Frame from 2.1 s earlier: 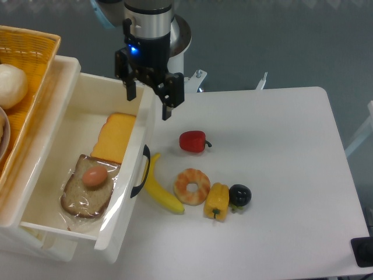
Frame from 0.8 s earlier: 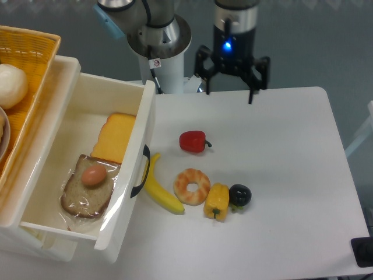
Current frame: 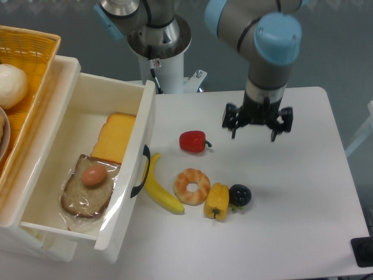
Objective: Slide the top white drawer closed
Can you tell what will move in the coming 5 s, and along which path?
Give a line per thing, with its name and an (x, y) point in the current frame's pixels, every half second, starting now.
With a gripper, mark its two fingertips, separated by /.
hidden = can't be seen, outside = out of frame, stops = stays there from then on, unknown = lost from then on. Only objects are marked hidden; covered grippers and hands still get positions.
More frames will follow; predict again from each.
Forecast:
white drawer with black handle: (93, 162) (93, 162) (93, 162) (93, 162) (93, 162) (93, 162) (90, 161) (84, 161) (78, 160) (73, 159) (69, 159)
brown egg: (94, 175) (94, 175) (94, 175) (94, 175) (94, 175) (94, 175) (89, 174) (77, 171) (64, 167) (50, 161) hidden
wrapped bread slice: (89, 188) (89, 188) (89, 188) (89, 188) (89, 188) (89, 188) (84, 186) (73, 184) (61, 182) (49, 180) (39, 178)
orange cheese slice: (115, 138) (115, 138) (115, 138) (115, 138) (115, 138) (115, 138) (110, 136) (100, 134) (89, 132) (77, 130) (67, 128)
gripper: (272, 138)/(235, 135) (247, 170)/(212, 168) (228, 183)/(195, 182) (210, 189)/(177, 185) (201, 191)/(168, 187) (190, 194)/(158, 188) (183, 195)/(151, 189) (170, 197)/(137, 188) (157, 197)/(124, 186) (146, 197)/(112, 184) (137, 197)/(104, 183)

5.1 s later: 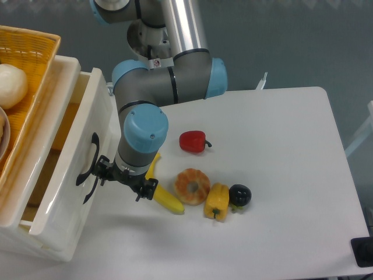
white drawer with black handle: (68, 159) (66, 158) (64, 158) (62, 157) stops
gripper: (136, 197)/(104, 182) (132, 197)/(100, 182) (128, 196)/(96, 181) (126, 196)/(95, 181) (126, 196)/(94, 181) (125, 196)/(94, 180) (125, 196)/(93, 180) (123, 196)/(91, 180) (146, 196)/(115, 177) (186, 181)/(157, 160) (240, 148)/(212, 127)

